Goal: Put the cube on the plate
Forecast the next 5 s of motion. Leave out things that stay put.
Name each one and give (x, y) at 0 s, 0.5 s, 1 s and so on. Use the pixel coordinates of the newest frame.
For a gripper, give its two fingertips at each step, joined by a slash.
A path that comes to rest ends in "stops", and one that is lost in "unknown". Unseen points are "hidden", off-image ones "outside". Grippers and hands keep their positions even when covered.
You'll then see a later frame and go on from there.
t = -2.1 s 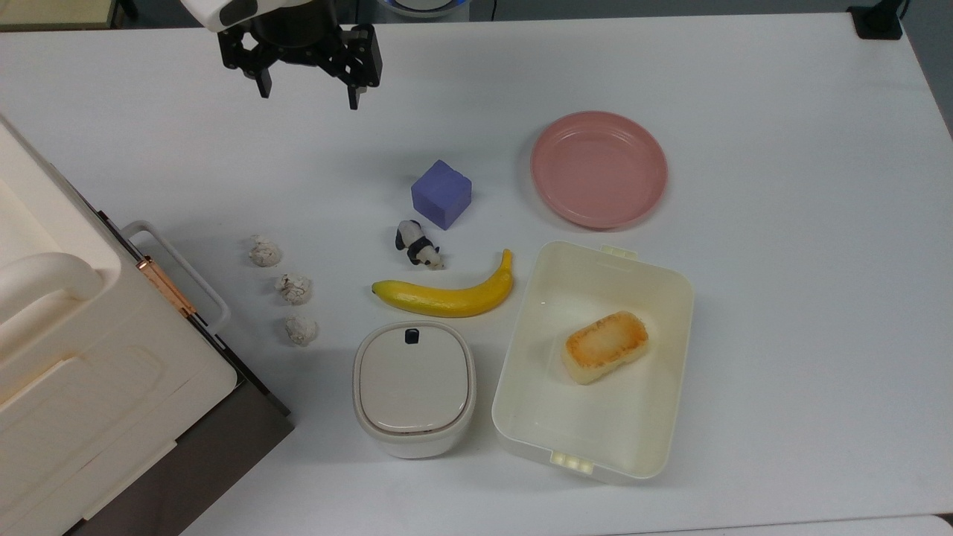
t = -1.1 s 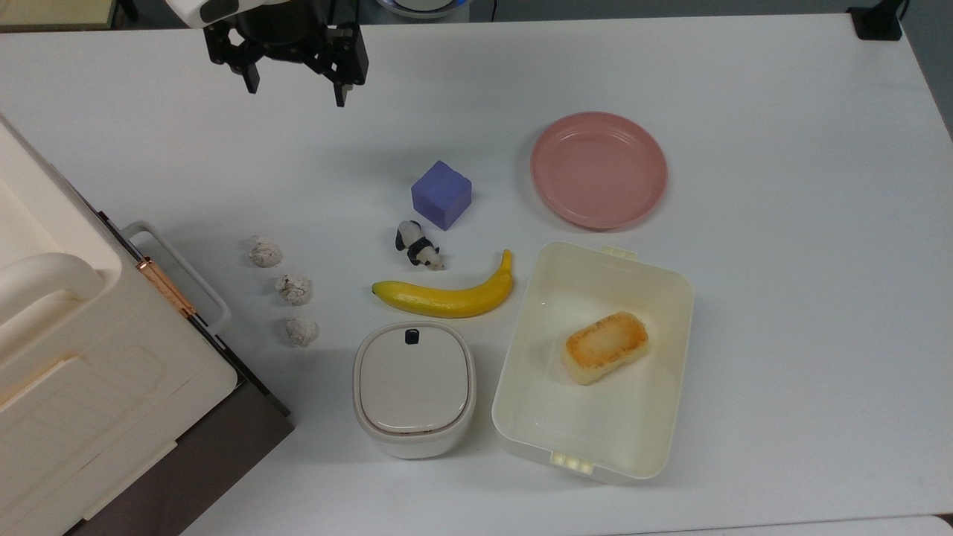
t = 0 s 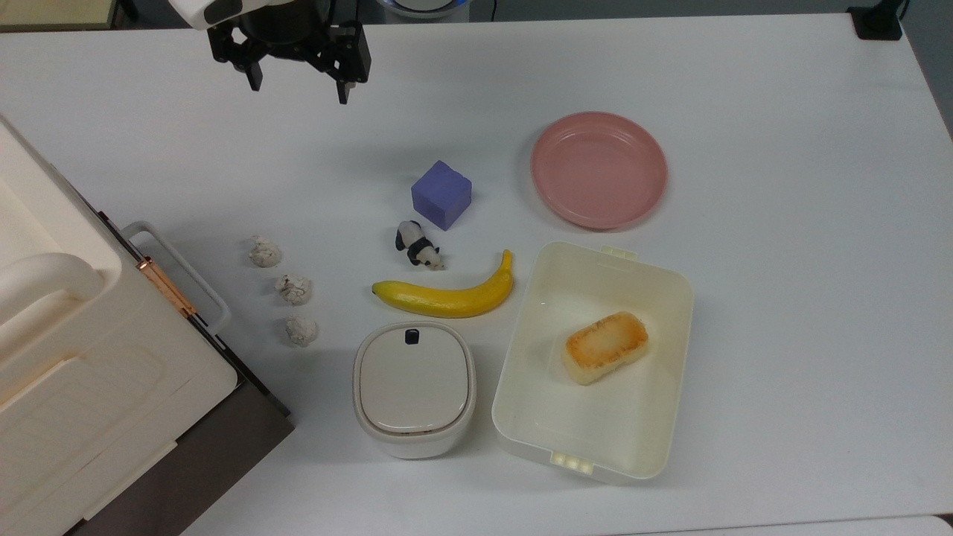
gripper: (260, 84)/(340, 97) (275, 88)/(354, 97) (268, 89)/(347, 94) (293, 104)/(371, 107) (316, 119)/(392, 121) (345, 152)/(418, 152) (397, 164)/(462, 156) (402, 189)/(459, 172) (410, 190)/(459, 174) (413, 190)/(455, 176) (415, 189)/(451, 177)

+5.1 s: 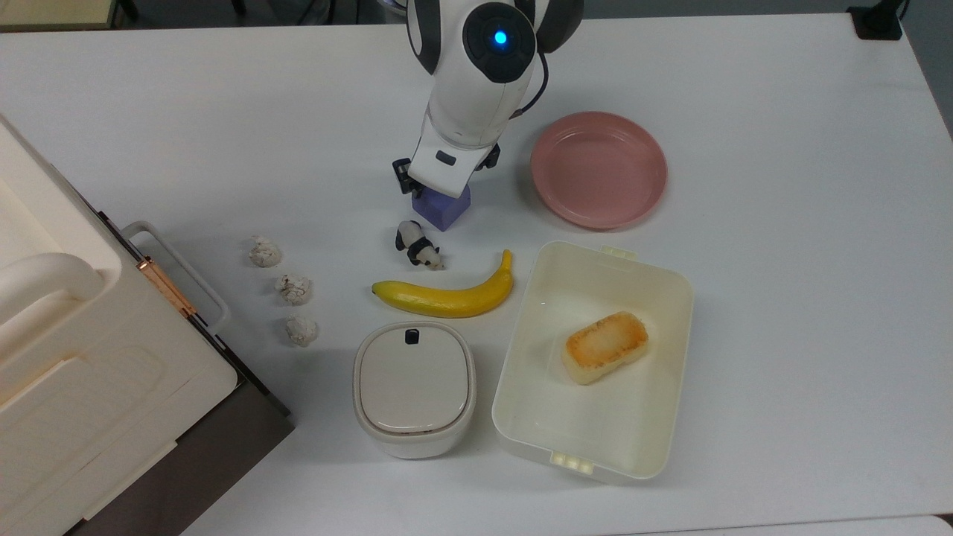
purple cube: (442, 197) (456, 188) (467, 178) (463, 180) (462, 186) (470, 188) (458, 200) (445, 208) (451, 209) (463, 216) (465, 220)
gripper: (416, 188)/(451, 178) (428, 179)/(462, 169) (428, 171)/(479, 155) (427, 171)/(484, 153) (438, 174)/(489, 156) (446, 172)/(483, 160) (463, 168)/(467, 166) (432, 175)/(487, 159) (392, 196)/(453, 182) (425, 201)/(487, 209) (428, 205)/(485, 214)

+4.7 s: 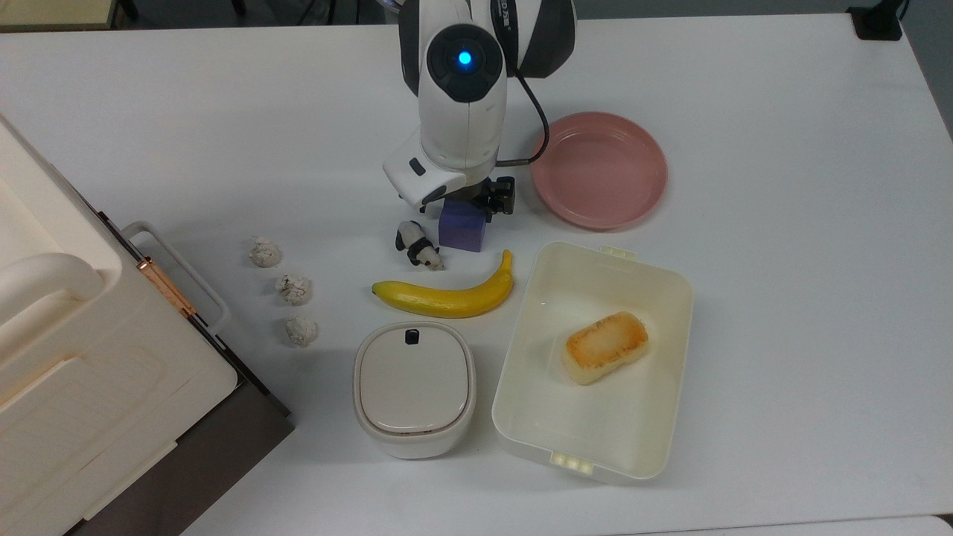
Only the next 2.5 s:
purple cube: (463, 220) (467, 219) (537, 180) (604, 152) (591, 156) (591, 156)
gripper: (425, 203)/(486, 213) (445, 208)/(485, 214) (515, 167)/(551, 167) (580, 139)/(625, 141) (540, 115)/(607, 120) (353, 101)/(428, 104)

